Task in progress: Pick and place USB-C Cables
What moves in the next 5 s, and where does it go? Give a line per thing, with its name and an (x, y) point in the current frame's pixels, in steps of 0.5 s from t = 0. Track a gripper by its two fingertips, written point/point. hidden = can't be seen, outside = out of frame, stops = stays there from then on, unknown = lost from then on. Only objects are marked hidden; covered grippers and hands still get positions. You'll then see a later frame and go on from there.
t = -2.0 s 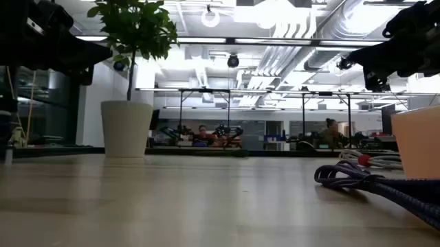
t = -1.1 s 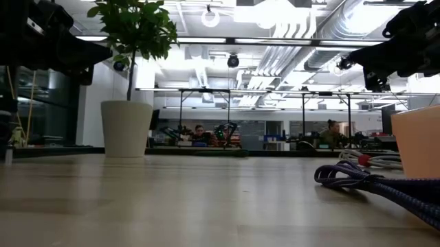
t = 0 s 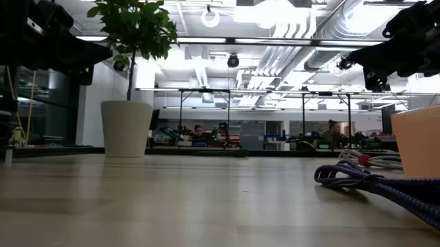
robot's left gripper: (110, 53)/(110, 53) (110, 53)/(110, 53) (110, 53)/(110, 53) (110, 53)/(110, 53) (110, 53)/(110, 53) (110, 53)/(110, 53) (110, 53)/(110, 53) (110, 53)/(110, 53) (110, 52)/(110, 52) (106, 48)/(106, 48) (99, 41)/(99, 41)

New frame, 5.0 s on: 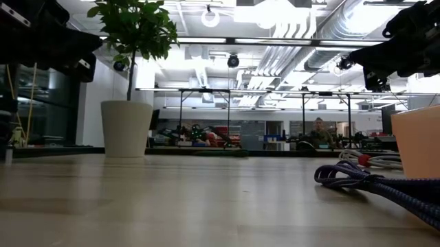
grey braided cable bundle: hidden hidden hidden hidden hidden hidden (48, 148) (163, 96) (204, 61) (205, 50) (222, 47)
robot's left gripper: (99, 41)/(99, 41) (102, 36)/(100, 34) outside (103, 4)/outside (1, 96)/outside outside (12, 169)/(8, 170) (181, 96)/(181, 96) (209, 50)/(209, 50) (210, 47)/(210, 47) (241, 44)/(241, 44)
robot's right gripper: (351, 57)/(351, 57) (351, 57)/(351, 57) (351, 57)/(351, 57) (351, 57)/(351, 57) (351, 57)/(351, 57) (351, 57)/(351, 57) (351, 57)/(351, 57) (351, 57)/(351, 57) (350, 59)/(350, 59) (347, 58)/(347, 58) (335, 61)/(328, 74)

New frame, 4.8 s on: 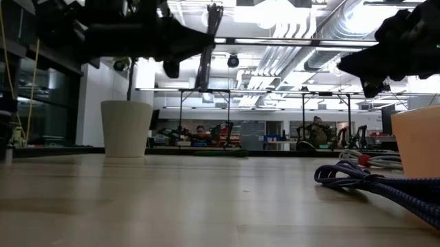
grey braided cable bundle: (208, 48) (243, 45) (278, 43) (279, 43) (278, 46) (297, 60) (319, 42) (378, 28) (422, 47) hidden hidden
robot's left gripper: (216, 41)/(216, 41) (278, 44)/(278, 44) (284, 35)/(284, 35) (285, 35)/(285, 35) (284, 40)/(286, 36) (254, 41)/(256, 29) (209, 28)/(208, 15) (209, 27)/(208, 15) (209, 28)/(208, 15) (210, 30)/(208, 16) (209, 32)/(209, 19)
robot's right gripper: (340, 61)/(338, 66) (322, 58)/(315, 76) (283, 60)/(278, 77) (264, 64)/(262, 77) (264, 70)/(264, 71) (289, 81)/(289, 81) (317, 66)/(317, 67) (351, 34)/(350, 35) outside outside outside

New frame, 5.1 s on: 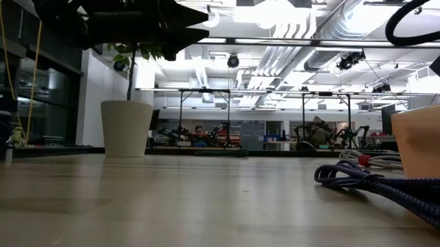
robot's left gripper: (209, 32)/(209, 19) (209, 32)/(209, 19) (209, 32)/(209, 19) (210, 33)/(209, 18) (210, 33)/(209, 18) (209, 20)/(207, 5) stops
robot's right gripper: outside outside outside (413, 23)/(401, 30) (331, 83)/(336, 87) (287, 17)/(284, 25) (282, 23)/(280, 29) (285, 55)/(285, 62) (365, 143)/(371, 141) (360, 163)/(366, 161) (363, 169)/(368, 166)

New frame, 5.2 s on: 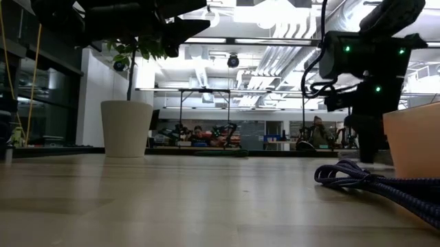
white cable with red strap: (373, 157) (386, 64) (434, 89) hidden hidden hidden hidden hidden hidden hidden hidden
robot's left gripper: (210, 22)/(207, 5) (210, 22)/(207, 5) (210, 24)/(208, 7) (210, 24)/(208, 7) (210, 24)/(208, 7) (210, 24)/(208, 7) (210, 28)/(208, 12) (210, 29)/(208, 16) (219, 52)/(224, 42) (220, 112)/(230, 111) (213, 146)/(221, 147)
robot's right gripper: (361, 160)/(362, 159) (356, 58)/(355, 60) outside outside outside outside/(438, 93) (329, 81)/(330, 76) (305, 40)/(299, 49) (297, 52)/(295, 57) (295, 57)/(294, 62) (297, 66)/(296, 71)

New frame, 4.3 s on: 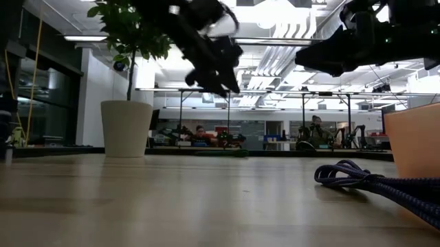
dark green cable bundle: (222, 154) (222, 154) (222, 154) (222, 154) (222, 154) (226, 146) (246, 105) (251, 69) (235, 41) (221, 19) (222, 19)
robot's left gripper: (227, 97)/(237, 94) (217, 137)/(225, 136) (214, 149)/(220, 151) (231, 138)/(235, 137) (221, 155)/(225, 157) (219, 157)/(220, 158) (234, 119)/(234, 119) (275, 66)/(275, 66) (263, 29)/(263, 29) (227, 9)/(227, 9) (229, 0)/(229, 0)
robot's right gripper: (295, 55)/(294, 60) (297, 66)/(296, 71) (296, 68)/(296, 71) (296, 70)/(296, 73) (296, 70)/(296, 73) (296, 70)/(296, 73) (296, 69)/(296, 72) (296, 70)/(296, 72) (298, 75)/(297, 78) (277, 32)/(274, 43) (230, 25)/(229, 36)

